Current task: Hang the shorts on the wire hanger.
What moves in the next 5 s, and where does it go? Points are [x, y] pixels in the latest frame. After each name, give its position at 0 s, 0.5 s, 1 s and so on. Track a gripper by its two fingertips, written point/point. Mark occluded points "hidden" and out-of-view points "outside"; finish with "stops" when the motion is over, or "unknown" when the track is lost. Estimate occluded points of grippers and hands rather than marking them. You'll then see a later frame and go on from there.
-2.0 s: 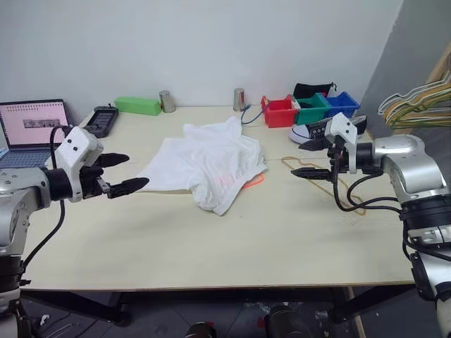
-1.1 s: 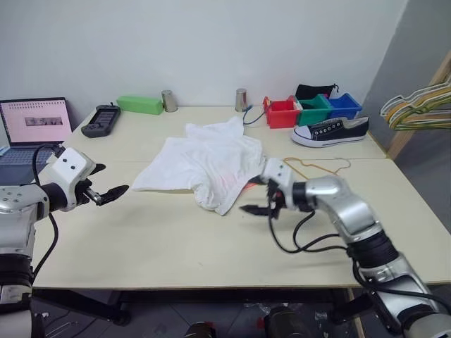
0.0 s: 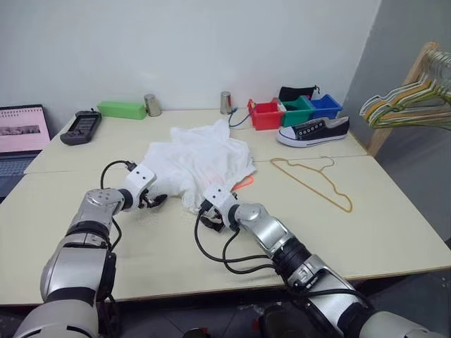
white shorts with orange drawstring: [195, 166] [197, 163] [208, 184] [222, 211] [226, 214] [230, 218] [232, 219] [233, 218] [231, 218] [227, 227] [226, 230]
yellow wire hanger: [316, 178] [316, 178] [321, 181] [328, 184] [333, 185] [338, 186] [340, 187] [340, 187] [337, 185] stops
left gripper: [168, 196]/[150, 179] [161, 189]/[158, 185] [179, 219]/[177, 215] [203, 257]/[200, 251] [196, 260]/[194, 254] [188, 262]/[187, 257] [185, 259]/[184, 253] [185, 247]/[184, 241] [183, 243]/[182, 235] [178, 269]/[179, 258] [185, 277]/[187, 250]
right gripper: [198, 217]/[213, 199] [205, 199]/[209, 196] [241, 214]/[241, 209] [280, 233]/[279, 227] [284, 251]/[285, 243] [288, 269]/[290, 258] [291, 277]/[290, 258] [295, 275]/[284, 243] [296, 261]/[285, 227] [295, 253]/[287, 221] [297, 240]/[292, 210]

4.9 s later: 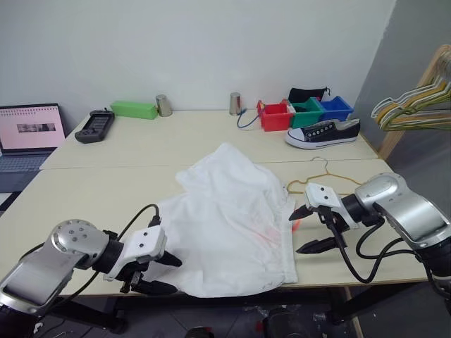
white shorts with orange drawstring: [226, 230] [224, 230] [218, 232] [216, 233] [221, 231] [224, 230] [225, 230] [227, 229] [225, 229] [220, 231] [219, 231]
yellow wire hanger: [333, 184] [333, 184] [326, 182] [323, 181] [329, 182] [334, 183] [337, 186] [334, 190] [328, 190] [322, 189] [321, 189]
left gripper: [178, 290]/[183, 264] [214, 224]/[207, 194] [231, 213]/[219, 184] [240, 215]/[225, 187] [242, 214]/[226, 187] [242, 213]/[225, 187] [237, 213]/[219, 187] [233, 213]/[215, 188] [233, 214]/[216, 189] stops
right gripper: [296, 251]/[288, 220] [304, 197]/[309, 173] [311, 192]/[318, 172] [312, 197]/[322, 180] [310, 195]/[318, 187] [313, 193]/[317, 189] [315, 191]/[317, 187] [308, 190]/[310, 185] [307, 180]/[315, 174] [345, 197]/[356, 188] [351, 204]/[356, 200]

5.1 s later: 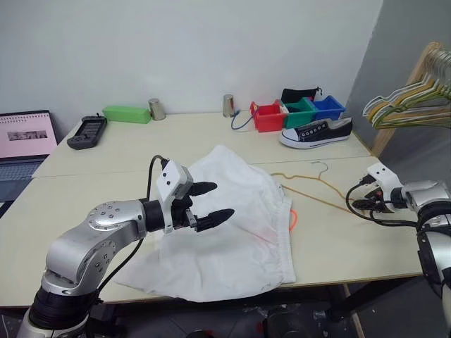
yellow wire hanger: [321, 189] [320, 189] [323, 157] [285, 143] [221, 146] [198, 143] [197, 146] [198, 150] [208, 158] [221, 168] [223, 170]
left gripper: [235, 211]/[218, 185] [234, 210]/[217, 185] [233, 207]/[216, 183] [201, 156]/[180, 136] [178, 155]/[160, 137] [188, 188]/[176, 168] [186, 183]/[181, 173] [183, 178]/[181, 173] [185, 177]/[182, 172] [193, 178]/[190, 173] [191, 179]/[189, 174]
right gripper: [351, 205]/[354, 201] [352, 205]/[354, 202] [355, 175]/[357, 172] [324, 143]/[326, 139] [271, 133]/[272, 129] [254, 127]/[254, 122] [253, 127]/[254, 123] [254, 140]/[256, 130] [260, 158]/[260, 137] [259, 170]/[256, 138] [262, 166]/[260, 151]

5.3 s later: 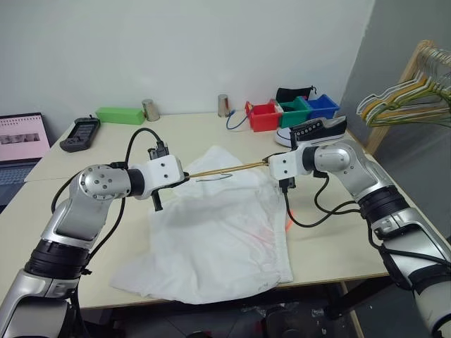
white shorts with orange drawstring: [216, 233] [216, 233] [214, 234] [214, 234] [215, 233] [220, 231] [223, 230] [227, 226] [220, 212] [211, 203] [202, 202]
yellow wire hanger: [224, 171] [231, 169] [270, 173] [326, 204] [355, 238] [344, 240] [328, 235] [309, 211] [282, 163] [253, 142] [231, 144]
left gripper: [190, 179]/[189, 174] [193, 179]/[189, 162] [198, 188]/[189, 159] [212, 227]/[201, 195] [223, 260]/[210, 228] [223, 255]/[210, 224] [222, 252]/[209, 220] [220, 249]/[207, 217] [210, 198]/[198, 165] [195, 153]/[184, 119] [188, 148]/[176, 111]
right gripper: [264, 164]/[262, 159] [271, 168]/[271, 164] [306, 195]/[308, 191] [361, 248]/[364, 242] [390, 300]/[393, 296] [374, 303]/[377, 298] [351, 296]/[354, 291] [319, 264]/[321, 260] [299, 211]/[301, 207] [282, 174]/[284, 170] [268, 162]/[270, 157]

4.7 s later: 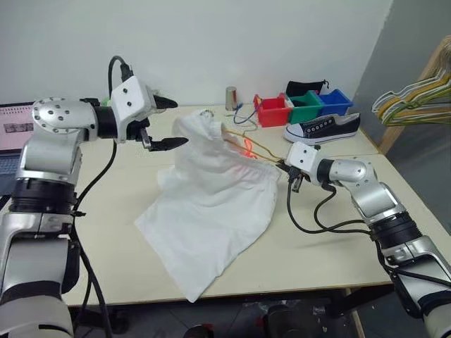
white shorts with orange drawstring: [209, 201] [198, 203] [197, 205] [197, 206] [195, 209] [192, 213] [192, 214] [192, 213] [200, 211] [212, 208] [224, 204]
yellow wire hanger: [242, 142] [223, 144] [218, 147] [217, 149] [212, 151] [205, 153] [202, 154] [200, 154] [201, 155] [206, 162] [212, 169]
left gripper: [189, 139]/[178, 105] [188, 154]/[174, 115] [183, 152]/[179, 127] [180, 149]/[179, 142] [175, 157]/[174, 151] [169, 168]/[167, 161] [165, 173]/[163, 167] [162, 174]/[160, 167] [170, 177]/[166, 171] [175, 183]/[172, 176] [181, 188]/[178, 182]
right gripper: [276, 165]/[278, 161] [264, 160]/[266, 155] [261, 159]/[263, 155] [262, 159]/[264, 155] [259, 173]/[264, 166] [255, 191]/[264, 181] [248, 194]/[256, 186] [250, 187]/[254, 183] [249, 182]/[252, 178] [245, 177]/[248, 171] [240, 172]/[243, 165]

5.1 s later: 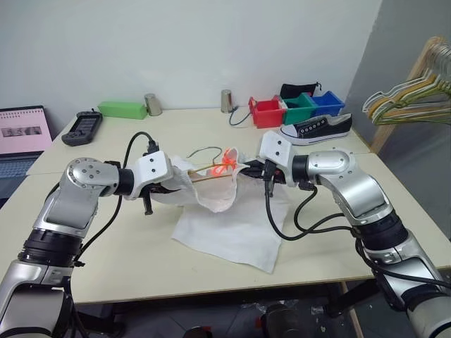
white shorts with orange drawstring: [227, 204] [227, 205] [227, 208] [225, 210] [226, 208] [228, 204] [235, 198] [267, 187] [332, 180] [389, 172] [405, 165]
yellow wire hanger: [213, 170] [215, 174] [217, 179] [220, 181] [221, 178] [228, 176] [252, 164] [308, 151] [391, 150] [447, 144] hidden
left gripper: [182, 189]/[180, 183] [182, 191]/[180, 185] [180, 194]/[179, 187] [180, 196]/[180, 189] [180, 194]/[180, 187] [185, 193]/[182, 179] [198, 184]/[186, 154] [228, 174]/[214, 142] [290, 171]/[275, 138] [338, 155]/[321, 117] [347, 153]/[329, 113]
right gripper: [239, 171]/[242, 163] [250, 176]/[252, 163] [264, 185]/[265, 163] [263, 186]/[261, 165] [259, 179]/[259, 171] [262, 176]/[262, 171] [276, 184]/[277, 181] [313, 201]/[315, 197] [372, 207]/[375, 203] [416, 196]/[419, 193] [422, 172]/[424, 168]

